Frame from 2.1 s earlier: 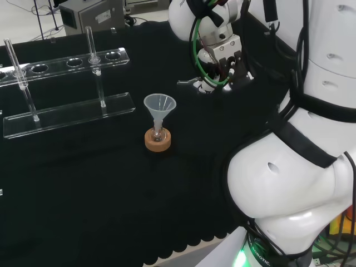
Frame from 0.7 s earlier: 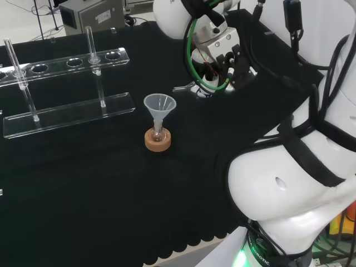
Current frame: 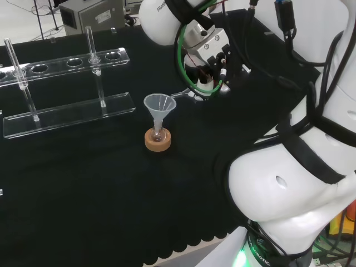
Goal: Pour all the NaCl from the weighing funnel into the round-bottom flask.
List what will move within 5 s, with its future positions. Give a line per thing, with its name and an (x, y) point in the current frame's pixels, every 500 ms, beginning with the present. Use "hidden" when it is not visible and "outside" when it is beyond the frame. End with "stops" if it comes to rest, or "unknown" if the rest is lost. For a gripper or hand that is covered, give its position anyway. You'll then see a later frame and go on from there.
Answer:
glass weighing funnel: (191, 91) (188, 91) (186, 91) (185, 90) (184, 91) (183, 91) (182, 90) (181, 90) (180, 90) stops
robot's hand: (200, 98) (197, 97) (194, 96) (194, 95) (194, 96) (193, 95) (193, 93) (192, 92) (191, 90) stops

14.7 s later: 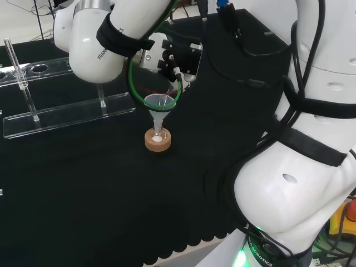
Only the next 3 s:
glass weighing funnel: (170, 90) (171, 88) (174, 85) (179, 78) (185, 73) stops
robot's hand: (183, 81) (183, 81) (184, 80) (189, 76) (197, 72) (195, 74) (194, 77)

